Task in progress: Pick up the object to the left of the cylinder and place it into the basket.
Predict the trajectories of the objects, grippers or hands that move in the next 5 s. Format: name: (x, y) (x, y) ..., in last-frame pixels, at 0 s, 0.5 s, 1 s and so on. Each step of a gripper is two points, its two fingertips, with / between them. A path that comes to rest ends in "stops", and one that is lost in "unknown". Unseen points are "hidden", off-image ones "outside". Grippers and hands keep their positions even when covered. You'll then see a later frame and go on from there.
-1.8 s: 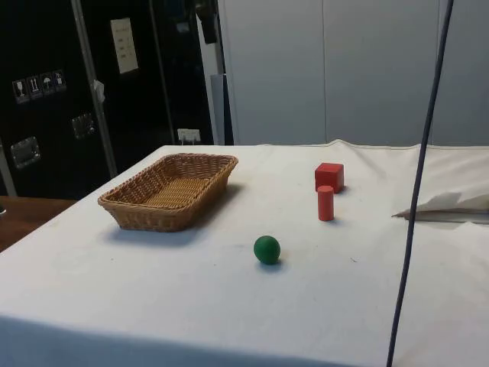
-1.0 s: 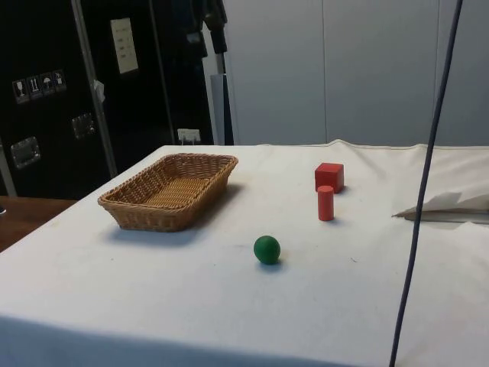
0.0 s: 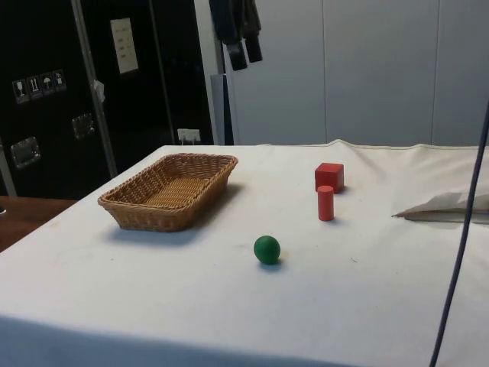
black robot gripper: (240, 68)/(256, 60) (240, 76)/(256, 66) (241, 85)/(256, 72) (242, 99)/(256, 84) (248, 131)/(262, 113) (253, 165)/(266, 143) (256, 200)/(268, 174) (257, 228)/(270, 200) (261, 250)/(273, 221) (264, 259)/(274, 234) (264, 256)/(270, 239)

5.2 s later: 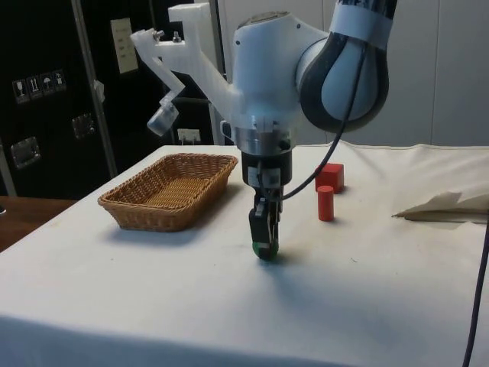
green ball: (265, 246) (250, 217) (232, 191) (209, 169) (190, 155) (179, 146) (174, 148) (171, 162) (167, 180) stops
black robot gripper: (264, 254)/(269, 240) (248, 225)/(255, 211) (229, 199)/(237, 186) (205, 177)/(214, 164) (185, 162)/(196, 150) (173, 153)/(184, 142) (169, 155)/(179, 145) (166, 169)/(176, 158) (164, 186)/(173, 175) (167, 189)/(177, 178) (163, 192)/(183, 171)

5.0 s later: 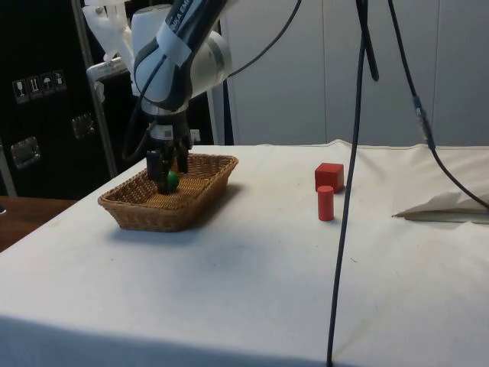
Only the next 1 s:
green ball: (168, 181) (163, 184) (159, 187)
black robot gripper: (163, 192)/(183, 171) (159, 169)/(179, 152) (155, 147)/(175, 132)

